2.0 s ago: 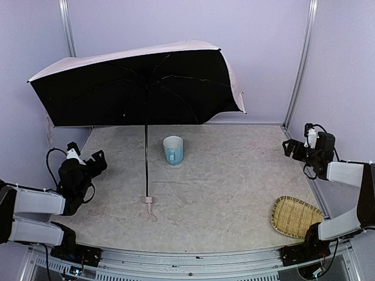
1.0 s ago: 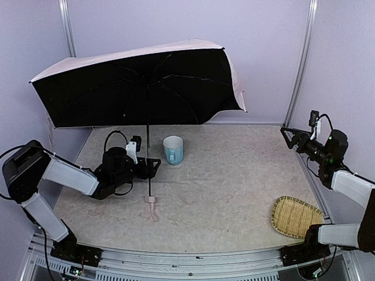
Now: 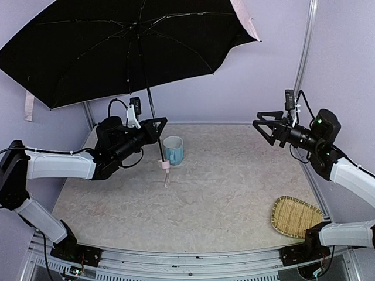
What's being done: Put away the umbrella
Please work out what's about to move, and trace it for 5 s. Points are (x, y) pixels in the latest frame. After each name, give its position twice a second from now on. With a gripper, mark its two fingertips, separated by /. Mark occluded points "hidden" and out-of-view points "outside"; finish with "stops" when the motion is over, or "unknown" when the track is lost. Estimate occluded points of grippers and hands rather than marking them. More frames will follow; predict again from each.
pink umbrella with black lining: (127, 52) (170, 53) (217, 58) (220, 60) (219, 61) (217, 63) (208, 59) (205, 57) (205, 58) (209, 70) (223, 135)
robot's left gripper: (165, 120)/(166, 120) (210, 148)/(211, 148) (225, 156)/(225, 156) (227, 157)/(227, 157) (226, 158)/(227, 158) (222, 154)/(222, 154) (219, 144)/(220, 144) (219, 143)/(220, 144) (218, 143)/(220, 144) (216, 147)/(217, 147) (220, 156)/(220, 156)
robot's right gripper: (254, 122)/(258, 115) (233, 77)/(232, 77) (233, 58)/(234, 65) (226, 58)/(226, 63) (228, 58)/(228, 60) (225, 62)/(231, 69) (225, 66)/(240, 69) (219, 52)/(234, 55) (210, 49)/(221, 50) (209, 55)/(213, 55) (220, 70)/(222, 69)

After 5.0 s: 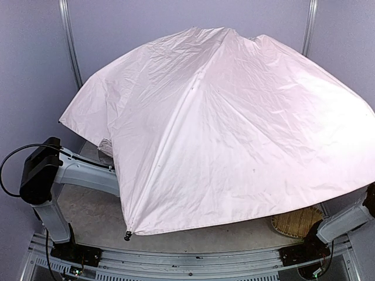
pink umbrella with black lining: (223, 135) (225, 134) (223, 130) (243, 115) (238, 105) (228, 149) (238, 146) (243, 119) (235, 145) (223, 192) (249, 154)
robot's left gripper: (220, 156)/(220, 156) (215, 160)/(216, 161) (216, 158)/(217, 159) (185, 141)/(197, 151) (131, 135)/(150, 138) (113, 138)/(133, 138) (116, 139)/(136, 139) (112, 135)/(132, 135) (111, 134)/(131, 135) (105, 134)/(125, 134) (98, 136)/(119, 135)
robot's right gripper: (220, 70)/(222, 69) (222, 85)/(225, 84) (224, 84)/(227, 83) (239, 63)/(242, 63) (246, 30)/(250, 29) (232, 141)/(235, 140) (235, 114)/(238, 113) (244, 76)/(247, 74) (233, 149)/(235, 145) (227, 189)/(228, 185) (256, 100)/(260, 97)

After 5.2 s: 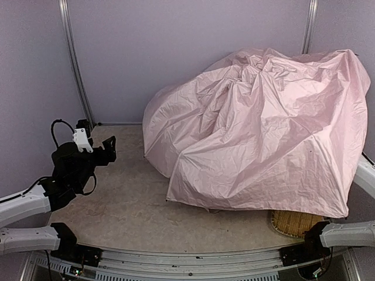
pink umbrella with black lining: (261, 136) (285, 150) (270, 158) (258, 162) (235, 153) (218, 153) (216, 162) (211, 162) (204, 151) (202, 148) (215, 145)
robot's left gripper: (92, 139)/(114, 137) (116, 124)/(135, 130) (203, 127)/(217, 150) (214, 137)/(218, 145) (183, 129)/(184, 130) (175, 135)/(177, 137) (205, 141)/(206, 143) (209, 142)/(210, 144) (186, 127)/(187, 129) (188, 130)/(188, 131) (202, 129)/(203, 131)
robot's right gripper: (261, 101)/(265, 98) (267, 118)/(268, 113) (250, 142)/(250, 137) (227, 156)/(226, 136) (256, 135)/(270, 108) (302, 103)/(317, 59) (227, 163)/(220, 128) (221, 167)/(217, 135) (258, 143)/(262, 112) (253, 140)/(249, 127) (241, 138)/(238, 132)

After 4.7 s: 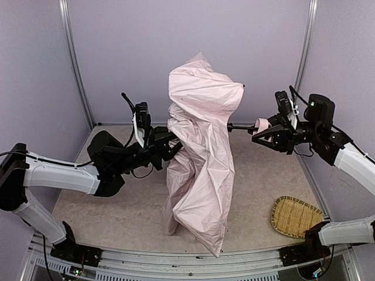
pink umbrella with black lining: (203, 149) (224, 145) (234, 152) (228, 153) (246, 117) (260, 73) (260, 79) (257, 79) (259, 105) (262, 142) (234, 167)
robot's left gripper: (189, 130)/(190, 132) (208, 126)/(209, 128) (214, 141)/(214, 143) (206, 135)/(209, 147) (172, 120)/(183, 137) (188, 143)/(196, 164) (214, 168)/(213, 194) (222, 173)/(222, 174) (199, 148)/(199, 148) (225, 142)/(225, 142) (230, 139)/(230, 139)
robot's right gripper: (252, 136)/(250, 132) (236, 133)/(234, 126) (233, 152)/(227, 131) (229, 140)/(228, 133) (254, 105)/(257, 101) (265, 56)/(266, 50) (266, 49)/(265, 43) (265, 48)/(264, 42) (284, 63)/(286, 55) (271, 132)/(270, 124) (234, 180)/(233, 176)

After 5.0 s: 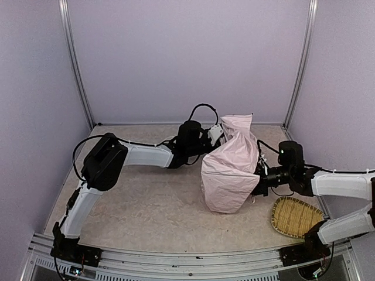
pink umbrella with black lining: (231, 169) (218, 184) (220, 186) (216, 190) (207, 201) (202, 195) (204, 196) (202, 196) (203, 196) stops
robot's left gripper: (229, 140)/(229, 140) (209, 129)/(221, 140) (179, 100)/(199, 107) (208, 164)/(218, 185) (203, 182)/(204, 183) (199, 181)/(201, 183) (199, 185)/(200, 188) (197, 184)/(200, 190) (177, 136)/(183, 146) (192, 190)/(191, 214) (199, 195)/(194, 217)
robot's right gripper: (232, 186)/(231, 182) (224, 203)/(224, 202) (226, 202)/(226, 201) (221, 205)/(221, 205) (214, 215)/(213, 213) (226, 197)/(232, 192) (213, 209)/(215, 187) (195, 208)/(194, 197) (204, 212)/(204, 208) (207, 211)/(207, 210) (200, 204)/(200, 204)

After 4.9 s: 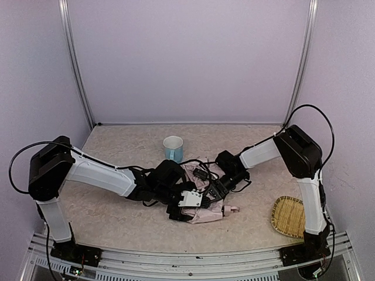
pink umbrella with black lining: (204, 195) (206, 192) (208, 190) (210, 187) stops
robot's left gripper: (199, 195)/(194, 218) (202, 198)/(201, 210) (199, 202)/(199, 207) (199, 202)/(198, 205) (198, 203)/(197, 206) (198, 202)/(197, 205) (187, 192)/(186, 205) (199, 195)/(195, 214) (200, 185)/(196, 205) (200, 190)/(197, 206) (199, 195)/(197, 203)
robot's right gripper: (201, 204)/(200, 205) (206, 203)/(204, 203) (213, 190)/(215, 183) (213, 223)/(214, 197) (210, 197)/(211, 197) (209, 187)/(210, 187) (210, 192)/(210, 192) (208, 192)/(208, 192) (208, 193)/(208, 193) (207, 192)/(208, 192) (215, 185)/(218, 185)

